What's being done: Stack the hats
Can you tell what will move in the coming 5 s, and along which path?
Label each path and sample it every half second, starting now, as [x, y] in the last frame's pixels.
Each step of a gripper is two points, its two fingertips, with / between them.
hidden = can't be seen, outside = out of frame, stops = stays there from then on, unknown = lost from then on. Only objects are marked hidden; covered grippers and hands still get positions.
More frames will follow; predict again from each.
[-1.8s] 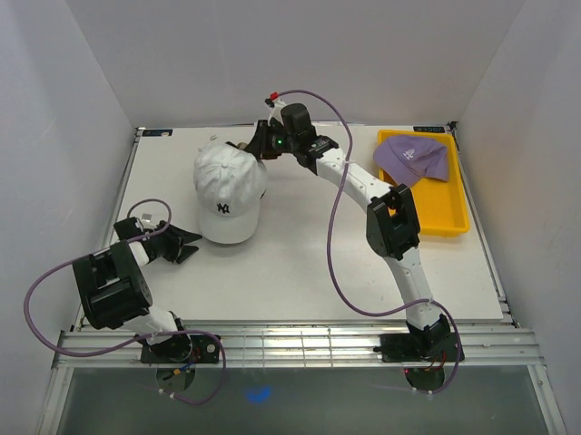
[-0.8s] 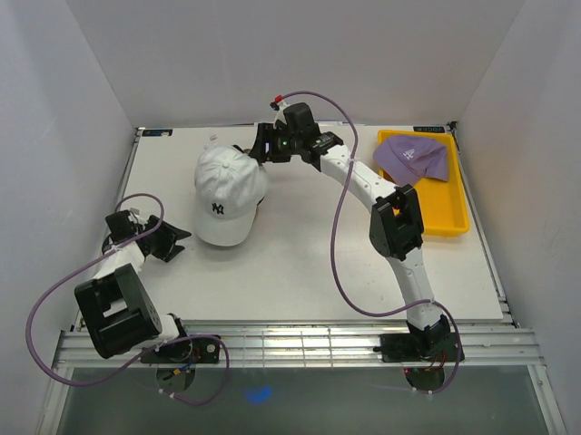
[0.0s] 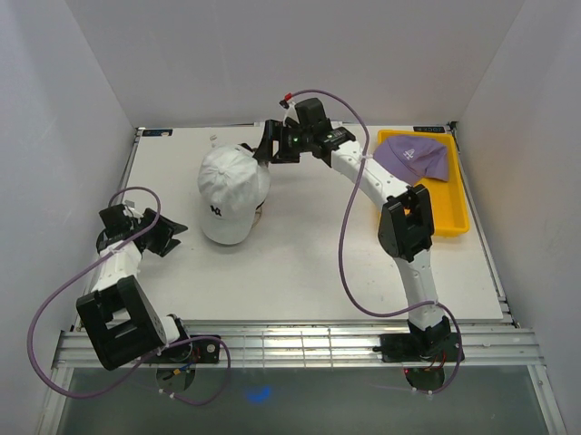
purple LA cap: [410, 160] [410, 160] [410, 160] [410, 160] [410, 160] [410, 160] [410, 160] [410, 160] [419, 123] [383, 116] [374, 106]
robot's left gripper: [178, 240]/[185, 227] [177, 237]/[184, 223] [177, 234]/[184, 221] [178, 225]/[184, 212] [184, 225]/[190, 213] [185, 227]/[191, 216] [183, 227]/[190, 216] [178, 220]/[186, 209] [173, 187]/[183, 177] [250, 158]/[258, 156] [304, 163]/[314, 151]
robot's right gripper: [252, 160]/[270, 162] [255, 154]/[273, 158] [265, 141]/[283, 146] [360, 143]/[381, 153] [413, 144]/[433, 162] [415, 146]/[431, 165] [415, 152]/[423, 162] [418, 155]/[418, 155] [424, 115]/[424, 115] [387, 102]/[387, 102] [382, 93]/[382, 93]

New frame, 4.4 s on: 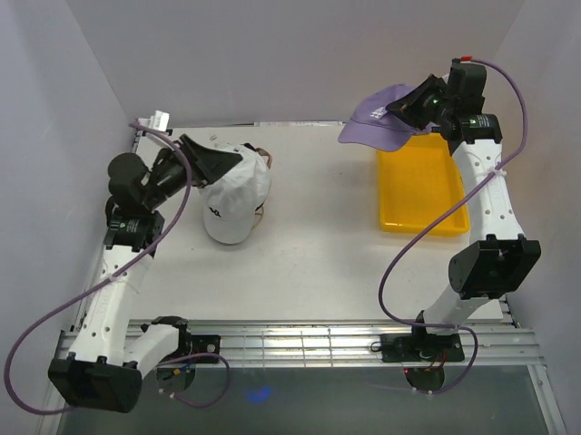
purple LA cap: [384, 118] [377, 105] [359, 112] [345, 119] [334, 122] [323, 121] [294, 112] [271, 105] [269, 107] [274, 112] [269, 107]
robot's left gripper: [231, 157]/[240, 154] [301, 164]/[312, 154] [319, 164]/[326, 147] [322, 158]/[326, 142] [320, 147]/[320, 145] [314, 146]/[314, 146] [293, 137]/[293, 137] [257, 125]/[257, 125] [251, 136]/[251, 136] [252, 136]/[252, 136] [248, 129]/[248, 129]
robot's right gripper: [390, 107]/[390, 107] [383, 93]/[383, 93] [366, 101]/[366, 101] [349, 108]/[349, 108] [344, 114]/[344, 114] [340, 118]/[340, 118] [326, 108]/[339, 114] [350, 83]/[366, 95] [322, 98]/[327, 116] [282, 107]/[285, 123] [282, 121]/[284, 137]

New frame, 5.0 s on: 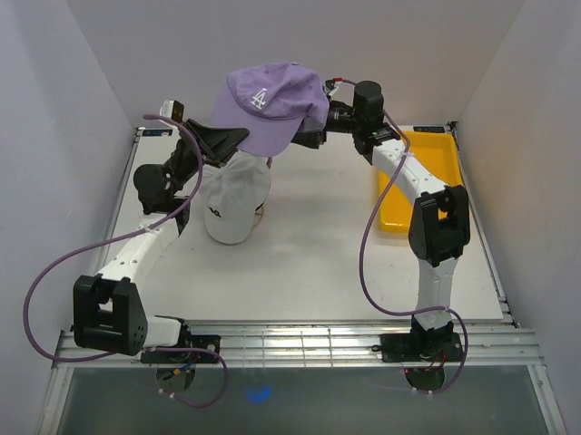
purple LA cap: [269, 107] [270, 108] [269, 110] [268, 114] [266, 119] [252, 122] [241, 143] [230, 160] [224, 172] [222, 182] [224, 188]
robot's left gripper: [248, 129]/[248, 129] [248, 129]/[248, 129] [247, 130]/[247, 130] [246, 134]/[246, 134] [246, 140]/[246, 140] [230, 148]/[230, 148] [219, 174]/[219, 174] [208, 185]/[208, 185] [203, 200]/[203, 200] [203, 211]/[203, 211] [205, 218]/[205, 218]
robot's right gripper: [282, 121]/[284, 137] [282, 117]/[283, 133] [278, 122]/[278, 135] [277, 129]/[276, 137] [277, 134]/[277, 134] [272, 115]/[272, 115] [272, 131]/[272, 131] [261, 133]/[261, 133] [257, 131]/[257, 131] [254, 133]/[254, 133] [254, 140]/[254, 140]

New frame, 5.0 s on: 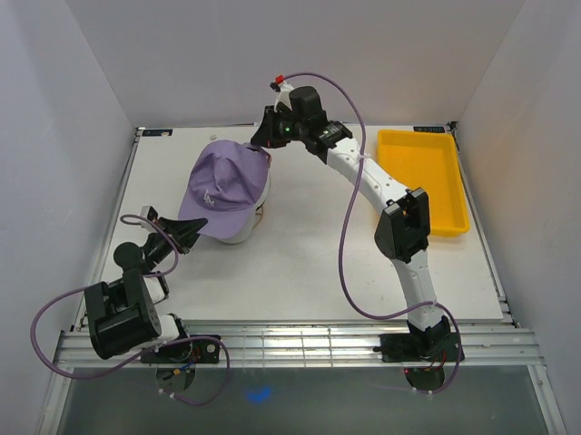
robot's right gripper: [254, 140]/[254, 140] [267, 142]/[267, 142] [270, 145]/[274, 145] [265, 121]/[273, 121] [252, 130]/[260, 129] [248, 141]/[256, 140] [250, 147]/[256, 146] [253, 148]/[253, 148] [253, 154]/[253, 153] stops

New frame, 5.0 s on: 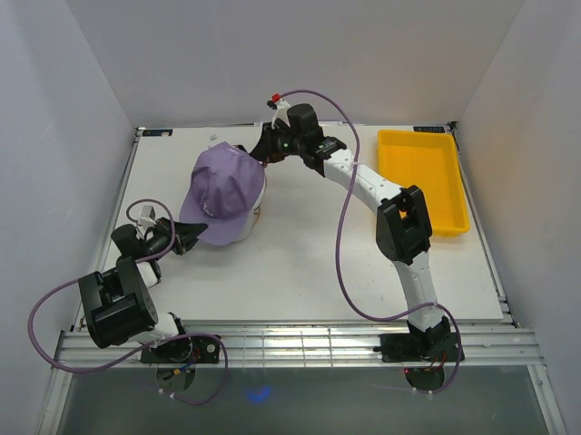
white NY cap: [231, 194] [231, 194] [231, 194] [231, 194] [230, 195] [223, 179] [226, 179] stops
purple LA cap: [223, 193] [226, 192] [227, 192] [228, 192] [227, 187] [222, 170] [224, 171] [224, 171] [227, 170] stops
robot's left gripper: [206, 228]/[206, 227] [211, 228]/[211, 227] [212, 228]/[212, 227] [213, 231]/[213, 229] [211, 252]/[212, 240] [209, 254]/[211, 241] [200, 261]/[204, 247] [194, 256]/[200, 243] [193, 245]/[200, 232] [194, 237]/[201, 225] [192, 217]/[200, 206]
robot's right gripper: [253, 156]/[253, 156] [254, 157]/[254, 156] [254, 157]/[254, 157] [254, 158]/[254, 158] [258, 161]/[259, 161] [267, 173]/[268, 173] [271, 170]/[274, 169] [271, 170]/[280, 169] [273, 162]/[291, 163] [273, 157]/[291, 160] [306, 136]/[326, 141]

